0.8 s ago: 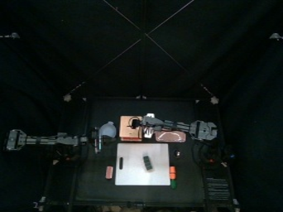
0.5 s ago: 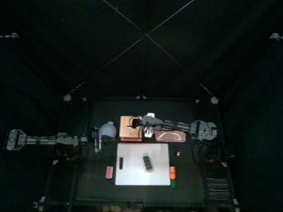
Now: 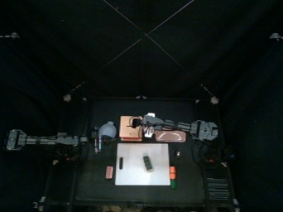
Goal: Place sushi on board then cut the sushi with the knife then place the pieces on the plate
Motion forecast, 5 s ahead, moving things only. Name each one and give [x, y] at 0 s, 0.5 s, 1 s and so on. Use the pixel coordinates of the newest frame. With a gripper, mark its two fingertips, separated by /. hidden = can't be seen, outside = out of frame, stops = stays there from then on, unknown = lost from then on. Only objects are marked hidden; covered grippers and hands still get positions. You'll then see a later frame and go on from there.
red knife: hidden hidden [149, 129] [153, 128] [158, 129] [161, 134] [161, 143] [158, 150] [154, 154] [152, 155] [151, 156]
left gripper: [110, 142]/[110, 140] [111, 142]/[111, 140] [111, 142]/[111, 140] [115, 140]/[115, 138] [117, 139]/[117, 137] [118, 139]/[118, 137] [121, 141]/[121, 139] [126, 150]/[127, 143] [132, 156]/[133, 147] [136, 158]/[136, 150] [139, 159]/[139, 151]
right gripper: [149, 131]/[149, 129] [150, 130]/[150, 128] [151, 129]/[151, 127] [156, 127]/[156, 126] [163, 128]/[163, 127] [167, 135]/[167, 133] [168, 144]/[168, 142] [165, 151]/[165, 149] [160, 154]/[160, 153] [157, 156]/[157, 154] [156, 156]/[156, 154]

